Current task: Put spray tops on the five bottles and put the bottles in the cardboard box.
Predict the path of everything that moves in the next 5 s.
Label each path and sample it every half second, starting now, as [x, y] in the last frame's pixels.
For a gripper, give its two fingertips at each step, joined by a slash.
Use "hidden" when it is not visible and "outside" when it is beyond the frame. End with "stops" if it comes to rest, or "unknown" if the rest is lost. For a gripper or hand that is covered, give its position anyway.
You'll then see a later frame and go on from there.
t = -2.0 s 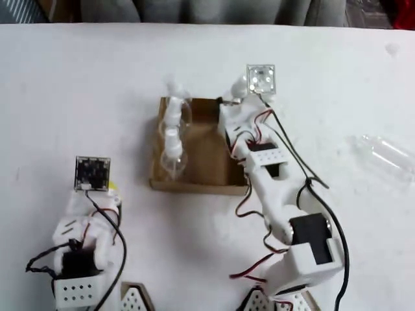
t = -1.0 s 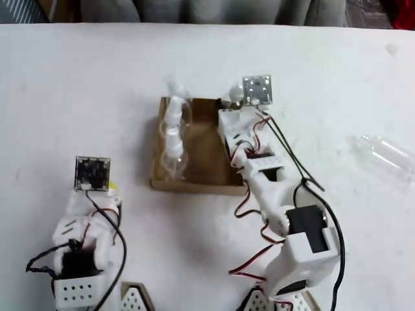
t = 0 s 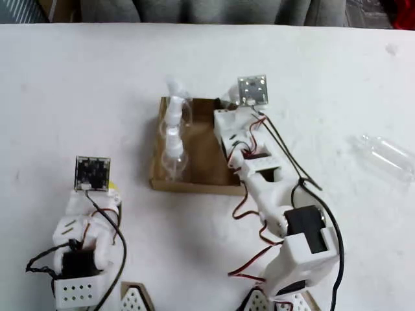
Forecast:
right gripper: [217, 99]/[248, 98] [216, 99]/[249, 98] [213, 106]/[250, 101] [214, 106]/[252, 102] [215, 106]/[254, 102] [216, 111]/[257, 107] [230, 133]/[272, 126] [301, 156]/[340, 153] [349, 145]/[384, 143] [360, 147]/[392, 142] [363, 153]/[395, 147]

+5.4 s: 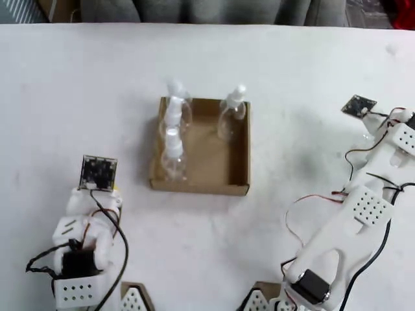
clear plastic bottle: [387, 157] [387, 157] hidden [384, 170] [380, 174] [374, 176] [371, 177] [368, 179] stops
left gripper: [107, 182]/[113, 183] [107, 182]/[113, 183] [107, 182]/[113, 183] [104, 182]/[110, 183] [87, 182]/[93, 182] [59, 175]/[67, 174] [45, 182]/[60, 181] [66, 208]/[100, 208] [70, 209]/[108, 217] [77, 210]/[110, 219] [75, 190]/[96, 192]
right gripper: [366, 159]/[397, 150] [368, 157]/[403, 154] [375, 143]/[410, 161] [362, 157]/[398, 170] [351, 167]/[393, 174] [343, 166]/[387, 175] [340, 166]/[383, 174] [334, 171]/[378, 176] [333, 171]/[377, 177] [332, 172]/[376, 177] [319, 173]/[360, 175]

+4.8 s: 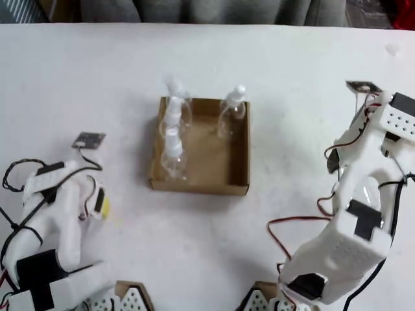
clear plastic bottle: [365, 181] hidden hidden [238, 178] [221, 193] [203, 208] [193, 217] [189, 222] [188, 222] [187, 221] [192, 216]
white spray top: [87, 219] hidden hidden [12, 138] [44, 143] [75, 147] [96, 150] [99, 154] [139, 172] [155, 194] [168, 206]
left gripper: [83, 209]/[106, 214] [62, 162]/[81, 159] [28, 141]/[41, 136] [5, 126]/[16, 118] [32, 132]/[52, 123] [58, 139]/[87, 129] [76, 144]/[110, 133] [80, 146]/[113, 135] [125, 164]/[154, 162] [150, 178]/[183, 186] [163, 188]/[200, 204]
right gripper: [331, 172]/[375, 178] [300, 174]/[337, 171] [254, 173]/[291, 162] [214, 175]/[249, 157] [197, 192]/[226, 172] [179, 209]/[203, 186] [168, 219]/[188, 195] [164, 224]/[184, 200] [163, 226]/[182, 201] [163, 226]/[182, 201] [168, 220]/[189, 197]

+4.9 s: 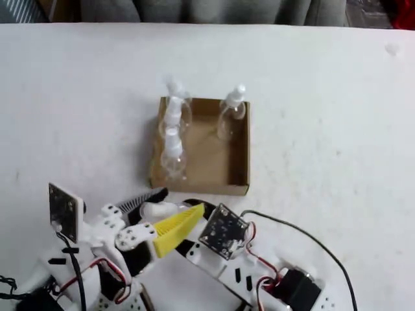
clear plastic bottle: [187, 220] [211, 201] [236, 165] [207, 163] [201, 158] [207, 168] [221, 174] [228, 169] [234, 162] [239, 154] [235, 152]
white spray top: [162, 212] [191, 181] [239, 142] [226, 136] [203, 125] [210, 142] [227, 168] [235, 165] [240, 154] [245, 144] [241, 140]
left gripper: [167, 189]/[204, 204] [148, 184]/[187, 201] [151, 190]/[156, 192] [193, 212]/[196, 219] [221, 206]/[226, 219] [225, 207]/[230, 221] [222, 204]/[228, 219] [189, 198]/[195, 209] [149, 191]/[155, 197] [108, 184]/[115, 185] [107, 183]/[113, 185]
right gripper: [163, 225]/[183, 201] [187, 200]/[211, 179] [213, 152]/[250, 147] [188, 146]/[230, 143] [171, 147]/[210, 137] [181, 159]/[217, 146] [192, 166]/[222, 150] [203, 159]/[230, 145] [212, 148]/[240, 139] [222, 137]/[250, 133] [219, 135]/[248, 133]

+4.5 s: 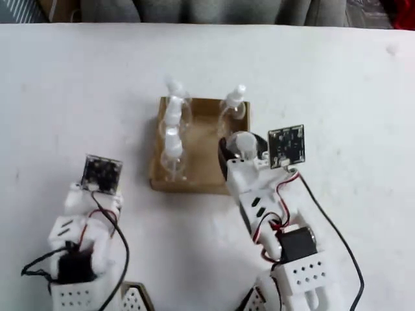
clear plastic bottle: [239, 154] [235, 152] [232, 151] [231, 152] [229, 151] [229, 151] [231, 153] [233, 154] stops
white spray top: [245, 144] [241, 140] [236, 136] [234, 138] [232, 137] [232, 136] [233, 135] stops
right gripper: [222, 137]/[250, 133] [219, 135]/[248, 133] [215, 133]/[246, 132] [215, 140]/[245, 136] [214, 140]/[243, 135] [214, 139]/[244, 135] [214, 141]/[251, 136] [213, 143]/[259, 138] [212, 144]/[265, 140] [214, 143]/[269, 141] [219, 152]/[278, 150]

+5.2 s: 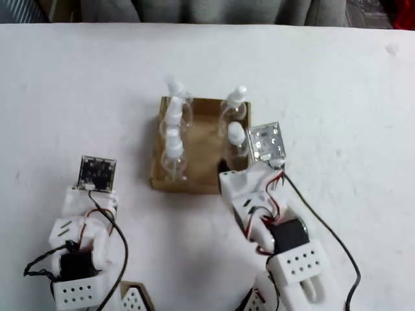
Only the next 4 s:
left gripper: [105, 183]/[112, 184] [105, 183]/[112, 184] [105, 183]/[112, 184] [105, 183]/[112, 184] [106, 196]/[112, 197] [107, 218]/[113, 220] stops
right gripper: [222, 159]/[282, 155] [239, 178]/[299, 167] [268, 193]/[326, 188] [281, 201]/[311, 202] [279, 208]/[289, 208] [278, 216]/[285, 216] stops

